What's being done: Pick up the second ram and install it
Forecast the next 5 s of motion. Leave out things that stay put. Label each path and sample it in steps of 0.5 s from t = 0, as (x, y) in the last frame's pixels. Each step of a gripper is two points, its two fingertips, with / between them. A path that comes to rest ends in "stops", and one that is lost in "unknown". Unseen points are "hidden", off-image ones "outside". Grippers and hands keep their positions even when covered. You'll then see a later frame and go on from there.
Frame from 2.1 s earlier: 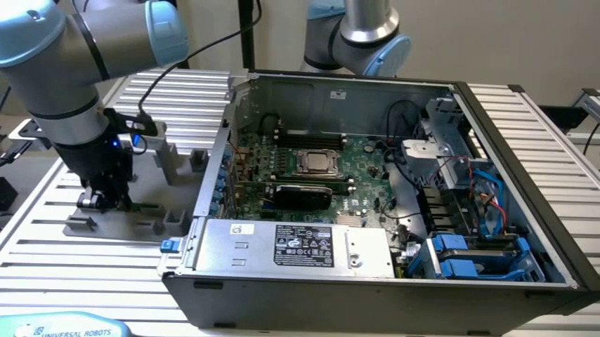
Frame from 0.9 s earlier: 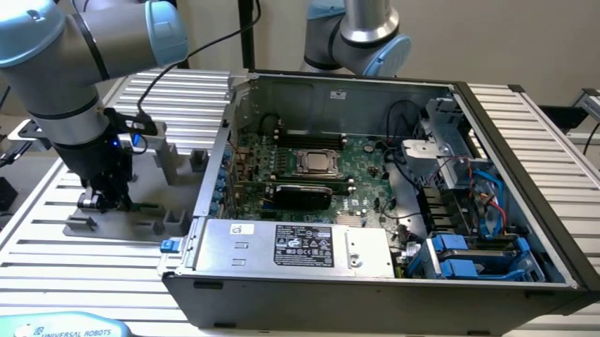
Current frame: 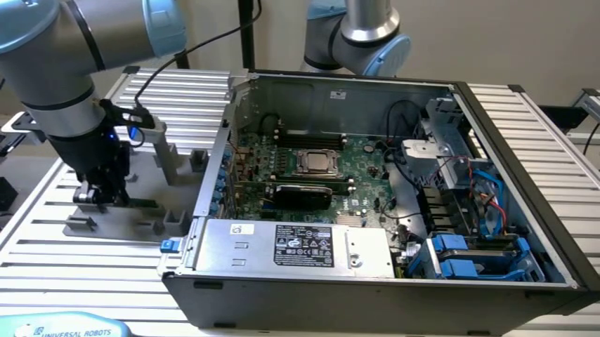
green RAM stick: (117, 201) (114, 195) (111, 189) (107, 180) (102, 169) (102, 159) (106, 148) (117, 138) (129, 128) (143, 120) (158, 114)
gripper: (124, 202)/(123, 204) (121, 197)/(120, 199) (116, 189)/(115, 191) (112, 180)/(111, 182) (109, 170)/(108, 172) (109, 160)/(107, 162) (114, 150)/(113, 151) (124, 138)/(122, 140) (136, 127)/(135, 129) (149, 118)/(148, 120) (165, 114)/(164, 116)

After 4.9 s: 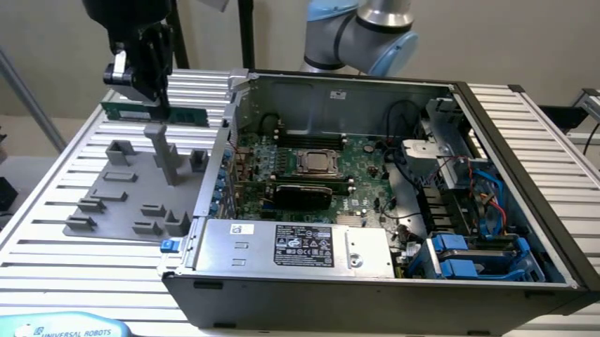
green RAM stick: (155, 114) (172, 112) (190, 111) (208, 111) (226, 111) (245, 111) (265, 111) (285, 111) (299, 110) (307, 107) (313, 105)
gripper: (162, 115)/(161, 117) (179, 112)/(178, 114) (197, 112)/(196, 113) (215, 112)/(214, 114) (233, 112)/(232, 114) (251, 112)/(250, 114) (271, 113)/(271, 115) (294, 113)/(294, 114) (305, 110)/(305, 112) (313, 107)/(313, 109) (319, 104)/(319, 106)

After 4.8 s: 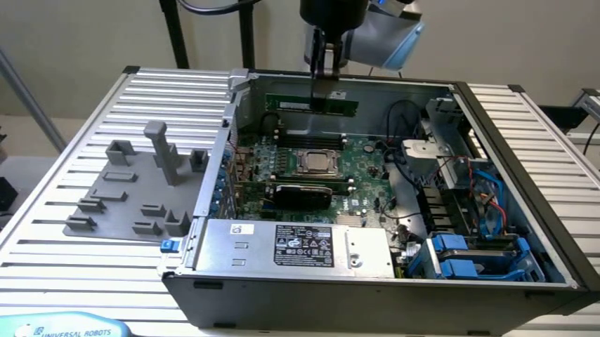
green RAM stick: (311, 105) (315, 105) (317, 105) (317, 105) (317, 106) (317, 108) (316, 111) (315, 116) (314, 121) (314, 127) (314, 133)
gripper: (317, 106)/(317, 107) (321, 104)/(321, 105) (322, 105)/(322, 106) (322, 105)/(322, 106) (322, 105)/(322, 106) (322, 107)/(322, 108) (321, 112)/(321, 113) (320, 116)/(320, 118) (320, 121)/(320, 123) (319, 126)/(319, 128) (319, 133)/(319, 135)

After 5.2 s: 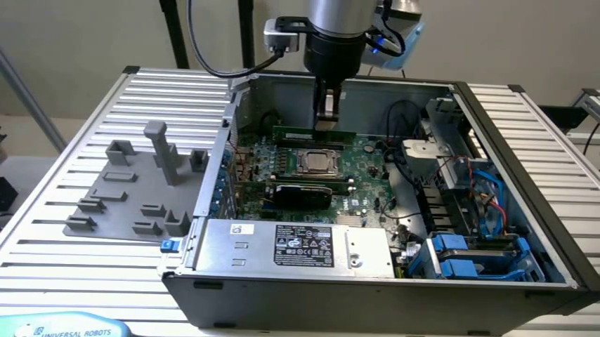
green RAM stick: (314, 136) (316, 140) (317, 145) (317, 149) (316, 153) (316, 156) (315, 160) (315, 164) (315, 168) (314, 171) (314, 172)
gripper: (319, 136)/(319, 137) (321, 141)/(321, 142) (322, 145)/(322, 146) (322, 149)/(322, 150) (321, 153)/(321, 154) (321, 156)/(321, 158) (320, 159)/(320, 161) (320, 163)/(320, 164) (319, 166)/(319, 168) (319, 170)/(319, 171) (320, 171)/(320, 173)

